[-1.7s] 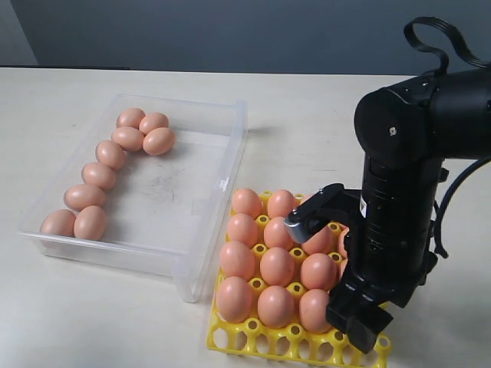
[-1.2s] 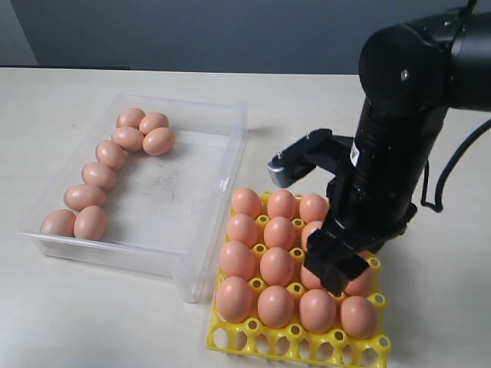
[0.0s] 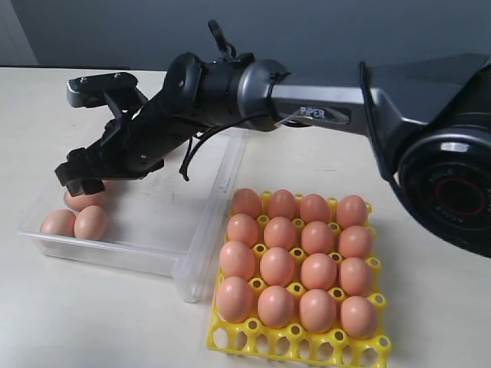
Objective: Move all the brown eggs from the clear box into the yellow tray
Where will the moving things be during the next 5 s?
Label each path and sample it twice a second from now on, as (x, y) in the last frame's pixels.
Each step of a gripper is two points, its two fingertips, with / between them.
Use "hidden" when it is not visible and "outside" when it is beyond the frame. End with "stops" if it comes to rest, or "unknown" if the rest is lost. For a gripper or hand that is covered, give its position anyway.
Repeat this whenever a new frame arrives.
brown egg: (91, 223) (92, 224) (93, 224) (94, 210) hidden (233, 227) (233, 241) (226, 241) (220, 214) (223, 174) (217, 155)
robot's right gripper: (71, 188)/(118, 172) (74, 213)/(120, 200) (67, 230)/(105, 217) (75, 224)/(111, 206) (102, 188)/(138, 161) (188, 201)/(222, 163) (215, 284)/(235, 232) (214, 283)/(234, 230) (192, 235)/(218, 187) (200, 191)/(231, 152) (191, 168)/(225, 130)

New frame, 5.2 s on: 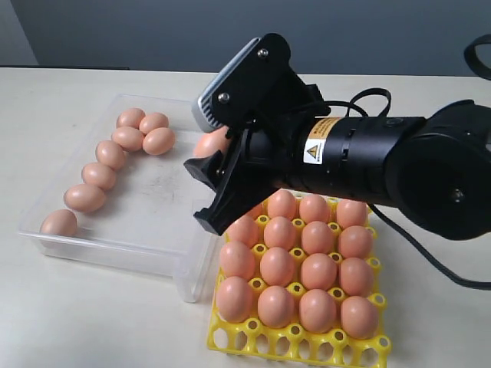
brown egg: (214, 149) (254, 179) (294, 208) (318, 226) hidden hidden (163, 189) (142, 167) (136, 163) (139, 159) (140, 158)
robot's right gripper: (190, 166)/(225, 128) (270, 230)/(303, 191) (316, 314)/(343, 264) (252, 234)/(285, 199) (141, 178)/(173, 153) (147, 210)/(176, 185) (150, 218)/(180, 191) (138, 185)/(169, 160) (182, 155)/(184, 154) (247, 125)/(249, 124) (252, 161)/(254, 160)

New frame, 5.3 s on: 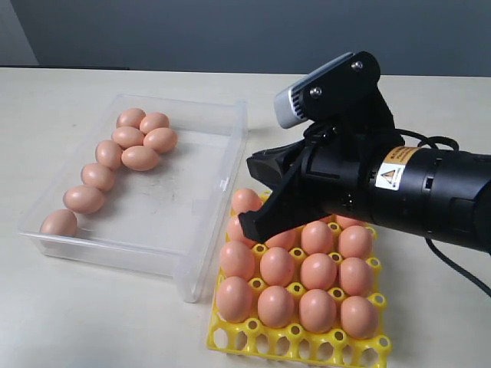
robot's right gripper: (252, 164)/(254, 163) (252, 170)/(254, 169) (253, 177)/(255, 175) (252, 160)/(253, 159) (251, 148)/(253, 147) (251, 151)/(253, 150) (309, 136)/(311, 135) (459, 130)/(462, 129) outside outside outside

